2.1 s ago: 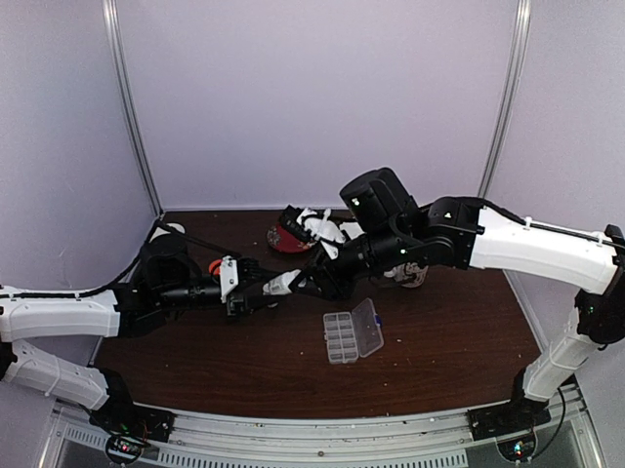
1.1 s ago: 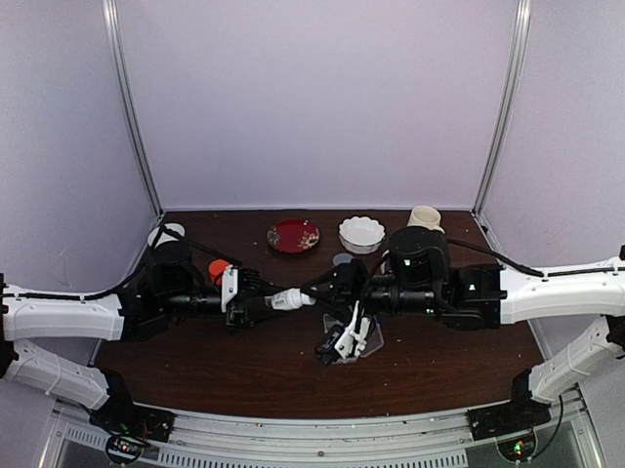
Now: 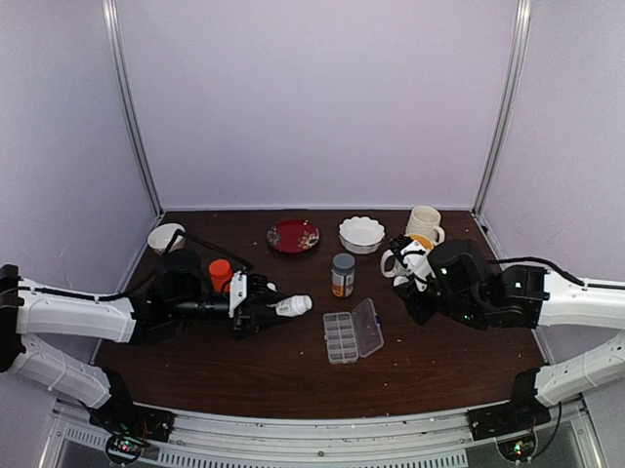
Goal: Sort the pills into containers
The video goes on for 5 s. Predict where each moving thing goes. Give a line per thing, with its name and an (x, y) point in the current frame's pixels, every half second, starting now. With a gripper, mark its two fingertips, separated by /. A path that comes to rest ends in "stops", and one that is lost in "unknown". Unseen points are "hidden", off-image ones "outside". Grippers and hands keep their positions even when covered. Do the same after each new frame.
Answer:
white pill bottle: (292, 306) (298, 322) (305, 335) (315, 341) (325, 347) (328, 347) stops
robot's left gripper: (290, 301)/(291, 317) (294, 314)/(296, 328) (301, 333)/(302, 347) (314, 338)/(315, 351) (322, 343)/(322, 357) (324, 345)/(324, 358) stops
robot's right gripper: (395, 289)/(405, 281) (400, 336)/(410, 331) (391, 349)/(409, 341) (391, 326)/(409, 319) (384, 318)/(394, 314) (352, 322)/(358, 320) (357, 321)/(362, 319) (375, 320)/(381, 318) (377, 323)/(384, 321) stops

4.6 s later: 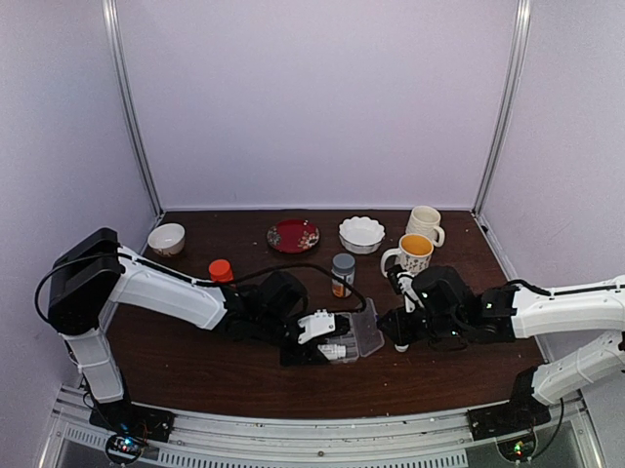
robot's right gripper: (379, 324)/(385, 322) (379, 324)/(385, 323) (379, 325)/(385, 323) (380, 327)/(386, 325) (380, 327)/(386, 325) (380, 327)/(386, 325) (371, 328)/(371, 328) (350, 343)/(350, 343) (346, 338)/(346, 338) (345, 340)/(345, 340) (343, 343)/(343, 343)

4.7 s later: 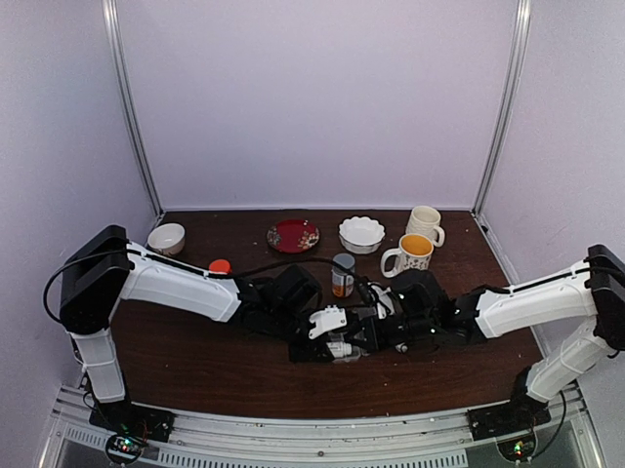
robot's right gripper: (345, 340)/(345, 340) (346, 340)/(346, 340) (344, 347)/(344, 347) (345, 347)/(345, 347) (349, 337)/(349, 337) (346, 348)/(346, 348) (347, 342)/(347, 342) (349, 343)/(349, 343) (347, 353)/(347, 353) (349, 343)/(349, 343) (351, 343)/(351, 343)

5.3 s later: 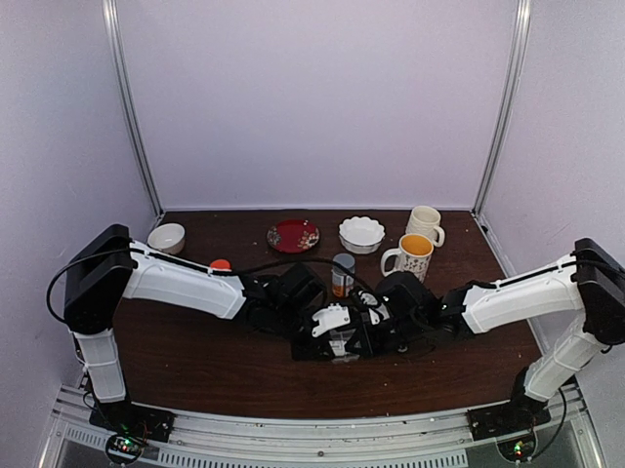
white pill bottle: (339, 347) (340, 349) (341, 349) (341, 348) (334, 350) (331, 351) (329, 351) stops
robot's left gripper: (331, 345)/(332, 357) (331, 346)/(333, 358) (332, 346)/(334, 358) (334, 346)/(335, 358) (327, 348)/(329, 360) (325, 348)/(327, 360) (323, 348)/(325, 360) stops
robot's right gripper: (347, 348)/(347, 348) (349, 334)/(349, 334) (349, 331)/(349, 331) (349, 327)/(349, 327) (347, 327)/(347, 327) (343, 334)/(343, 334) (337, 344)/(337, 344) (335, 347)/(335, 347) (333, 342)/(333, 342) (334, 346)/(334, 346) (335, 350)/(335, 350)

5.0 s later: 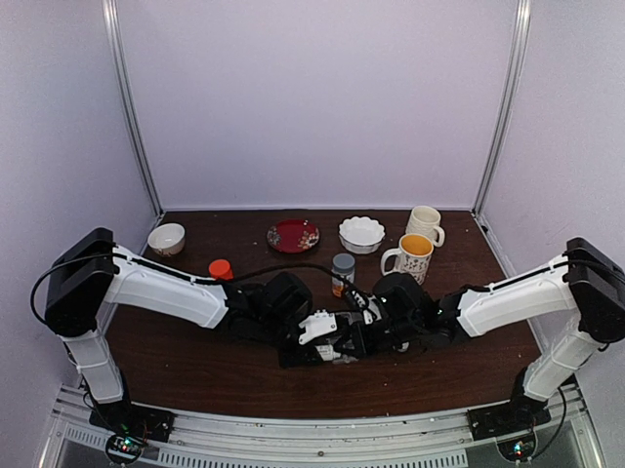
robot's right gripper: (335, 348)/(335, 348) (334, 351)/(334, 351) (335, 344)/(335, 344) (337, 337)/(337, 337) (335, 345)/(335, 345) (336, 349)/(336, 349) (339, 334)/(339, 334) (340, 340)/(340, 340) (378, 310)/(379, 309) (404, 323)/(414, 322) (397, 344)/(412, 340)

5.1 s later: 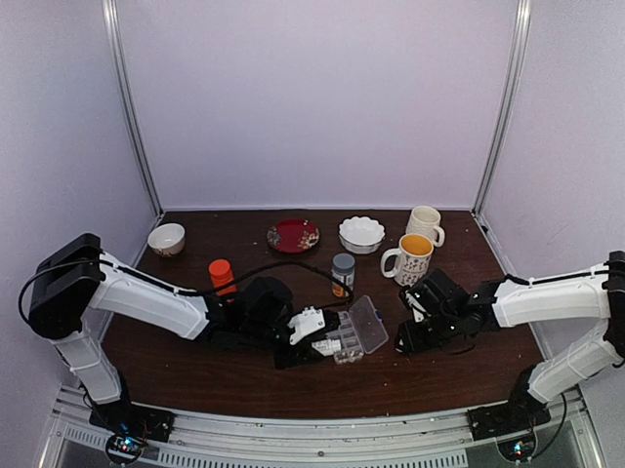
white pill bottle: (324, 347) (311, 326) (284, 292) (261, 268) (270, 266) (290, 261) (301, 269) (300, 272) (299, 277) (299, 283) (300, 289)
white bottle cap: (401, 345) (401, 345) hidden hidden hidden (377, 266) (333, 245) (314, 264) (313, 267) (314, 273) (315, 278)
robot's left gripper: (319, 344)/(322, 356) (311, 329)/(315, 342) (271, 284)/(277, 297) (257, 267)/(264, 280) (260, 270)/(267, 284) (293, 259)/(295, 273) (299, 270)/(299, 284) (296, 274)/(297, 287) (296, 280)/(296, 293) (298, 287)/(294, 299) (299, 290)/(294, 302)
robot's right gripper: (396, 344)/(411, 341) (391, 351)/(409, 345) (393, 343)/(408, 338) (394, 347)/(408, 342) (398, 331)/(408, 328) (372, 270)/(378, 264) (324, 251)/(328, 241) (312, 271)/(316, 260) (308, 275)/(311, 264) (311, 284)/(311, 271) (312, 287)/(311, 273)

